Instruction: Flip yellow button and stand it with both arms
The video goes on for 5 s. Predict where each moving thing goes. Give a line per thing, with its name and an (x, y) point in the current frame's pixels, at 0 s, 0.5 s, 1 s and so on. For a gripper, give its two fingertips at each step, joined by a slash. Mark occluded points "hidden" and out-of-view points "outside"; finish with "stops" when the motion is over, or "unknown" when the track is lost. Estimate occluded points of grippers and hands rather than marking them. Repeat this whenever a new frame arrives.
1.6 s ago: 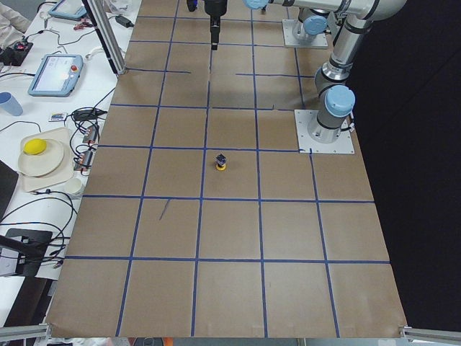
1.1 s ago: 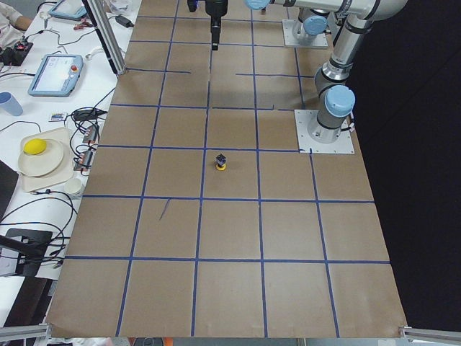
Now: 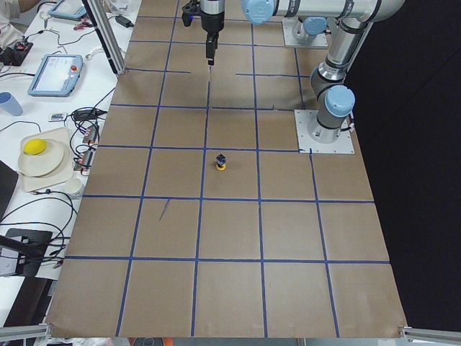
yellow push button with black body: (221, 162) (221, 162) (221, 162) (221, 162) (221, 162) (221, 162) (221, 162) (221, 162) (220, 160) (219, 157) (217, 140)
robot's left gripper: (212, 66)/(214, 51) (204, 109)/(212, 93) (196, 138)/(210, 123) (208, 152)/(221, 138) (214, 158)/(230, 146) (213, 162)/(230, 152) (213, 163)/(230, 153) (213, 165)/(229, 157) (218, 165)/(225, 161) (218, 162)/(224, 159) (215, 133)/(221, 129)

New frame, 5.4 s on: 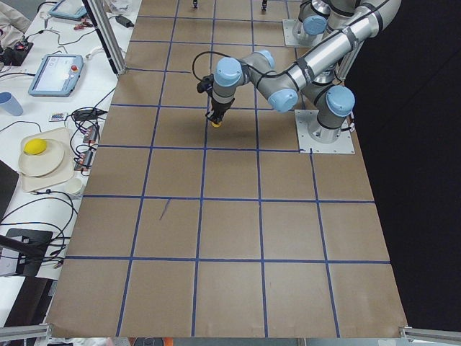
yellow push button with black body: (216, 120) (221, 52) hidden hidden hidden hidden hidden hidden hidden hidden hidden
robot's left gripper: (215, 93)/(220, 88) (222, 36)/(226, 29) (225, 0)/outside outside outside outside outside outside outside outside (226, 9)/outside

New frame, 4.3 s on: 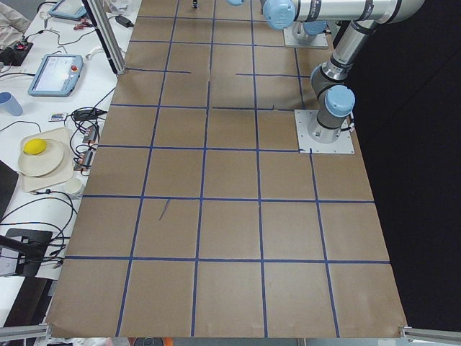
robot's left gripper: outside outside (220, 31)/(224, 9) (211, 59)/(216, 42) (215, 68)/(218, 53) (223, 64)/(223, 49) (225, 62)/(225, 47) (223, 62)/(224, 47) (224, 61)/(224, 46) (223, 60)/(224, 46) (221, 58)/(222, 43)
robot's right gripper: outside outside outside outside outside outside outside outside (223, 2)/outside stops

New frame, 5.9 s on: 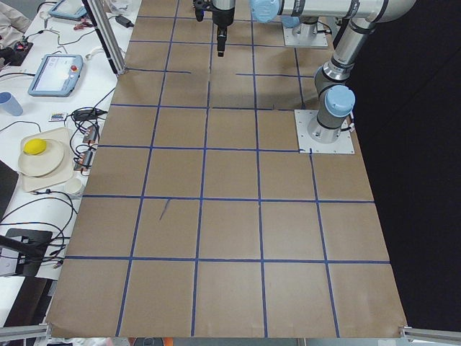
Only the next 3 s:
robot's right gripper: (227, 6)/outside (227, 0)/outside outside outside outside outside outside

